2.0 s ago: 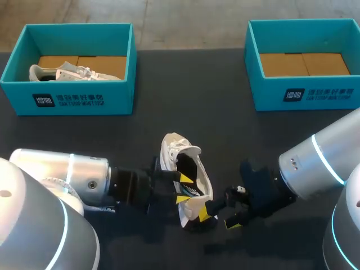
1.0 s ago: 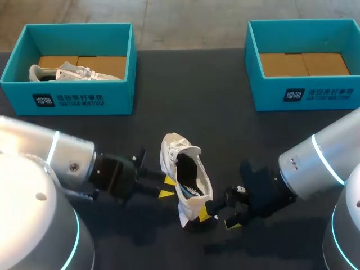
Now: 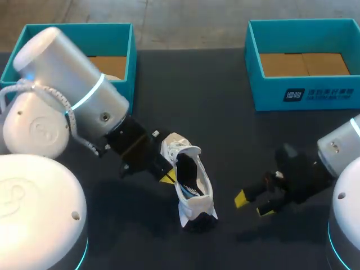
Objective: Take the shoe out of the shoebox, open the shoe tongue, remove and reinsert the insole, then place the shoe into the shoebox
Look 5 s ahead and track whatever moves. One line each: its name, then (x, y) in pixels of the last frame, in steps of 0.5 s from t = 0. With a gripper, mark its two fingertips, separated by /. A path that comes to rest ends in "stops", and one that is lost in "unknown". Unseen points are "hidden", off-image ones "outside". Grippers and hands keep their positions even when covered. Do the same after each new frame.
robot's left gripper: (174, 180)/(173, 181) (176, 179)/(176, 180) (175, 179)/(175, 180) (178, 177)/(178, 177) (183, 180)/(182, 180) (187, 182)/(186, 182) (186, 187)/(185, 187) (185, 193)/(185, 193) (186, 195)/(185, 195) (184, 199)/(184, 199) (186, 203)/(186, 203)
robot's right gripper: (237, 206)/(257, 213) (258, 190)/(278, 197) (262, 186)/(282, 192) (273, 180)/(294, 185) (278, 180)/(297, 185) stops

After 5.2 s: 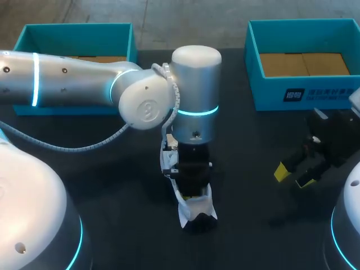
robot's left gripper: (190, 202)/(189, 202) (195, 195)/(195, 195) (190, 200)/(189, 200) (190, 207)/(189, 207) (195, 206)/(195, 206) (186, 202)/(186, 202) (188, 210)/(188, 210) (196, 204)/(196, 204) (188, 213)/(188, 213) (196, 214)/(195, 214) (197, 197)/(196, 197)

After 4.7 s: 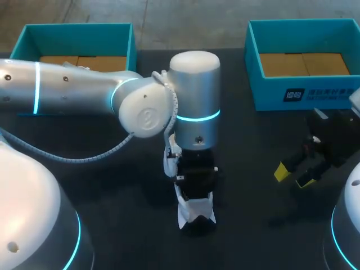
robot's left gripper: (198, 209)/(198, 209) (194, 192)/(194, 192) (195, 186)/(190, 187) (202, 184)/(185, 186) (199, 182)/(184, 184) (202, 179)/(176, 184) (203, 177)/(176, 182) (203, 181)/(174, 186) (201, 175)/(173, 181) (197, 169)/(169, 176) (195, 167)/(167, 174)

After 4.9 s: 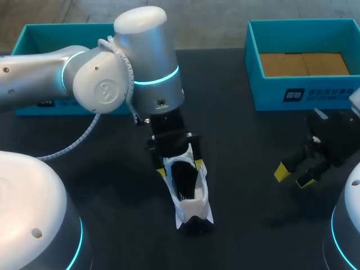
robot's left gripper: (195, 167)/(167, 174) (192, 165)/(165, 171) (193, 159)/(172, 164) (189, 156)/(179, 158) (187, 167)/(180, 168) (189, 178)/(184, 178) (189, 175)/(183, 176) (193, 167)/(186, 169) (189, 154)/(170, 167) (188, 153)/(161, 174) (187, 162)/(170, 187)

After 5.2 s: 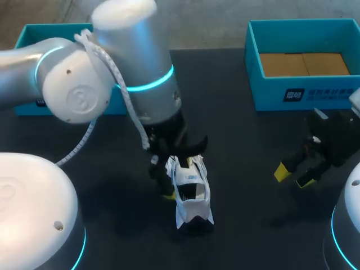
white sneaker with black heel: (189, 183) (189, 183) (189, 183) (189, 183) (189, 183) (189, 183) (189, 182) (187, 176) (184, 168) (181, 160) (170, 137)
robot's left gripper: (185, 168)/(173, 196) (181, 177)/(184, 209) (189, 189)/(194, 220) (189, 199)/(196, 229) (191, 202)/(197, 231) (194, 208)/(199, 234) (197, 216)/(200, 227) (197, 218)/(198, 224) (194, 214)/(195, 219) (187, 200)/(188, 205) (175, 177)/(176, 182)

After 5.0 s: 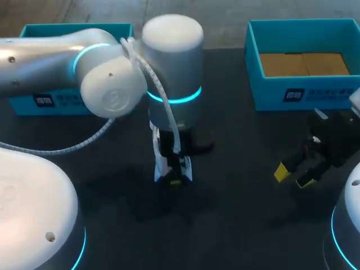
white sneaker with black heel: (170, 137) (156, 111) (136, 73) (129, 55) (118, 43) (87, 20) (64, 12) (55, 8) (55, 5) (51, 4) (51, 4)
robot's left gripper: (175, 177)/(176, 182) (156, 145)/(156, 150) (136, 103)/(136, 107) (126, 86)/(126, 90) (115, 71)/(115, 75) (81, 45)/(80, 49) (57, 33)/(57, 36) (46, 28)/(45, 31) (35, 19)/(32, 22) (23, 20)/(19, 24) (21, 19)/(17, 21)

